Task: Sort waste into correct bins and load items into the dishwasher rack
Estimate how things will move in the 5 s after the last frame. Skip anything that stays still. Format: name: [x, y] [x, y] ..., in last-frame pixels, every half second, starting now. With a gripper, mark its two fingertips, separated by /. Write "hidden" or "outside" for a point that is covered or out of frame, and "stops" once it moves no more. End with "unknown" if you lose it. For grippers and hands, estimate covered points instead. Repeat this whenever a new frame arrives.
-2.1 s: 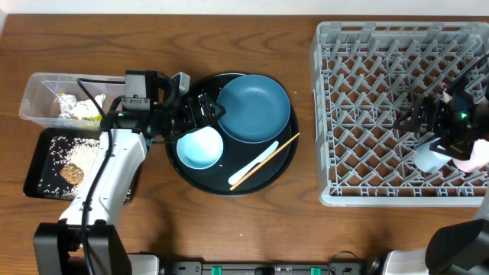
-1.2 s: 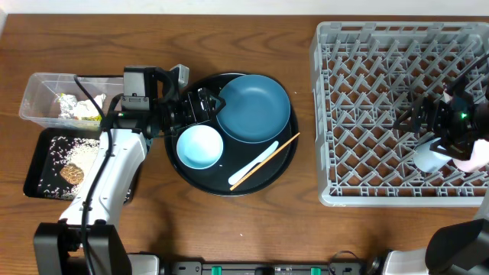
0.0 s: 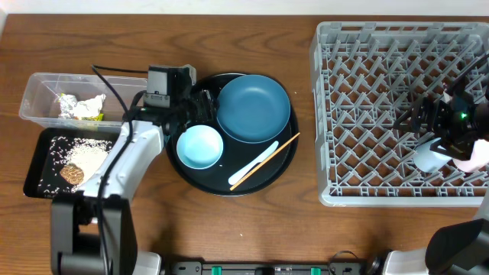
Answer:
dark blue plate: [253, 108] [253, 108] [253, 108] [253, 108] [252, 108] [262, 96] [280, 98] [313, 119] [309, 118] [310, 121] [308, 123]
robot's left gripper: [199, 107]/[218, 102] [209, 113]/[225, 109] [215, 114]/[228, 111] [214, 113]/[224, 111] [218, 114]/[220, 114] [218, 98]/[219, 98] [243, 92]/[244, 92] [274, 106]/[275, 106] [267, 106]/[268, 106] [269, 111]/[270, 111] [268, 113]/[269, 113]
robot's right gripper: [396, 126]/[430, 147] [396, 126]/[430, 147] [396, 126]/[430, 147] [396, 126]/[430, 147] [396, 126]/[430, 147] [396, 126]/[430, 147] [396, 126]/[430, 147] [395, 121]/[427, 141] [356, 106]/[369, 105] [330, 107]/[346, 102] [336, 102]/[354, 98]

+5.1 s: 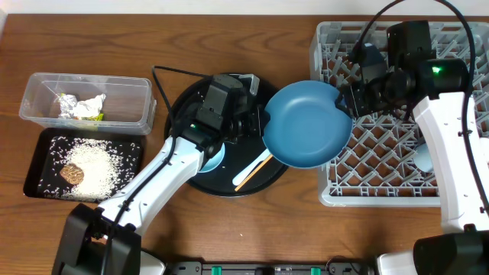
dark blue plate: [307, 124] [316, 119] [349, 103] [385, 86] [458, 71] [479, 58] hidden hidden hidden [458, 73] hidden
robot's left gripper: [268, 113]/[269, 113] [268, 113]/[269, 113] [270, 109]/[271, 109] [220, 89]/[226, 88] [202, 94]/[231, 83] stops
robot's right gripper: [338, 104]/[353, 100] [343, 111]/[345, 111] [351, 109]/[351, 109] [439, 94]/[439, 94] outside outside outside outside outside [448, 41]/[462, 33] [384, 50]/[418, 29]

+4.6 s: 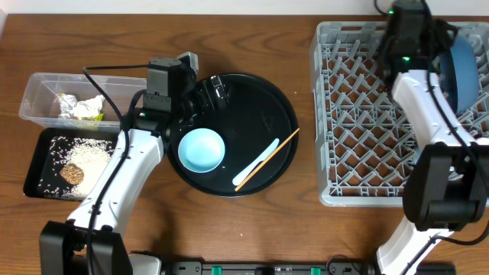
dark blue plate: [458, 73] hidden hidden [455, 74] [433, 89] [422, 99] stops
robot's left gripper: [202, 94]/[231, 83] [202, 94]/[231, 83] [202, 94]/[231, 83] [202, 94]/[231, 83] [202, 94]/[231, 83] [202, 94]/[231, 83] [202, 94]/[231, 83] [202, 94]/[231, 83] [199, 103]/[228, 90] [151, 141]/[180, 117] [158, 158]/[177, 142]
robot's right gripper: [433, 40]/[454, 28] [382, 57]/[417, 36] outside outside [467, 74]/[467, 74] [455, 60]/[467, 69] [424, 109]/[427, 111] [398, 123]/[398, 123] [379, 135]/[379, 135] stops

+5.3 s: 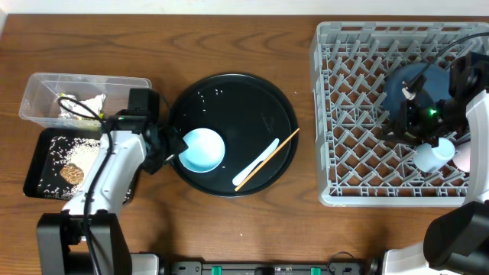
light blue bowl: [201, 150] [201, 150] [202, 150] [206, 143] [251, 141] [274, 152] [275, 153] [275, 154] [275, 152] [281, 144] [320, 129]
robot's left gripper: [162, 161]/[181, 147] [176, 161]/[192, 153] [183, 161]/[186, 160] [185, 150]/[186, 149] [229, 143]/[229, 143] [251, 152]/[252, 152] [252, 153]/[253, 153] [253, 154]/[254, 154] [253, 154]/[254, 154] [239, 140]/[248, 137] [173, 124]/[198, 109]
robot's right gripper: [378, 136]/[378, 136] [378, 136]/[378, 136] [378, 137]/[378, 137] [374, 135]/[382, 139] [356, 136]/[365, 139] [308, 136]/[317, 135] [284, 143]/[298, 137] [287, 140]/[298, 134] [292, 141]/[292, 141] [291, 131]/[291, 131] [353, 123]/[353, 123]

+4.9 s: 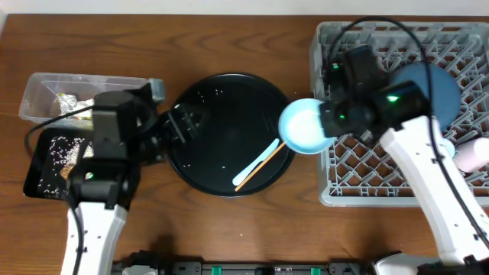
light blue bowl: [308, 126] [368, 143] [396, 158] [438, 171] [444, 168] [413, 164] [387, 162] [363, 159] [358, 157] [354, 166] [353, 166]
robot's left gripper: [185, 118]/[204, 107] [157, 132]/[186, 113] stops
robot's right gripper: [335, 120]/[335, 120] [400, 143]/[400, 143] [422, 160]/[422, 160] [476, 187]/[476, 187] [479, 182]/[479, 182] [444, 165]/[444, 165] [414, 150]/[414, 150] [384, 140]/[384, 140] [366, 128]/[366, 128] [338, 138]/[339, 138] [309, 113]/[344, 115]

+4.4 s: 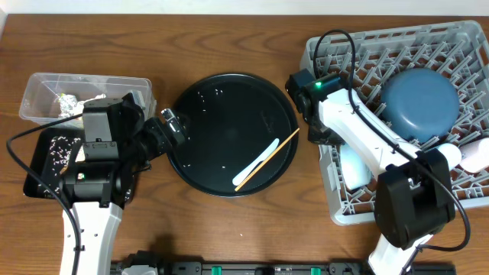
light blue bowl: [354, 166] [353, 166] [352, 166] [351, 167] hidden hidden hidden hidden [345, 157] stops
robot's right gripper: [341, 139]/[341, 139] [320, 121]/[337, 122] [332, 133]/[337, 133] [327, 171]/[327, 171] [332, 192]/[335, 192] [334, 194]/[340, 194] [331, 186]/[331, 186] [330, 183]/[336, 183] [303, 148]/[310, 150] [285, 151]/[285, 151] [278, 153]/[282, 156]

